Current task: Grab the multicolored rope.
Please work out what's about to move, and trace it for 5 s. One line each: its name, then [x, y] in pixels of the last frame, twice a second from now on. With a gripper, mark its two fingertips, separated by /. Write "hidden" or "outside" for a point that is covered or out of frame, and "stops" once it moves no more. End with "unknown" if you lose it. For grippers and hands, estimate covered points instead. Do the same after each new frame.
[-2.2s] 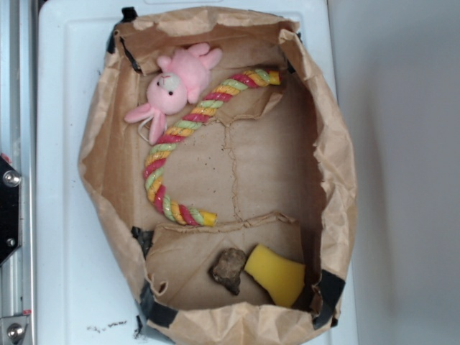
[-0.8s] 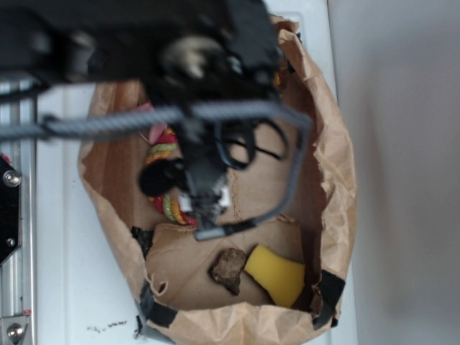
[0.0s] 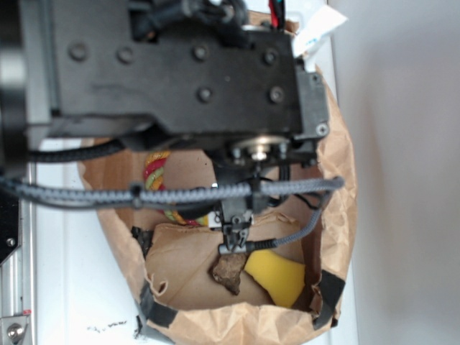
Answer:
black robot gripper: [212, 178]/[262, 178] [228, 174]/[278, 175] [225, 166]/[274, 168] [222, 158]/[270, 161] [219, 149]/[266, 154] [202, 158]/[247, 174] [192, 164]/[235, 185] [185, 165]/[221, 196] [184, 166]/[217, 199] [185, 165]/[216, 197] [183, 159]/[215, 189]

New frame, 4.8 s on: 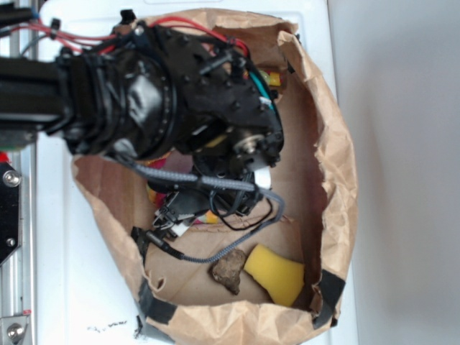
multicolored twisted rope: [183, 134] [183, 134] [183, 134] [183, 134] [183, 134] [183, 134] [188, 134] [189, 133] [191, 131] [171, 133] [171, 140]
black robot gripper: [184, 158]/[216, 188] [182, 161]/[213, 191] [172, 157]/[204, 187] [155, 156]/[187, 186] [133, 158]/[165, 187] [133, 159]/[162, 185] [152, 162]/[167, 177] [154, 163]/[167, 176] [156, 162]/[170, 174] [135, 161]/[150, 172] [144, 171]/[161, 178]

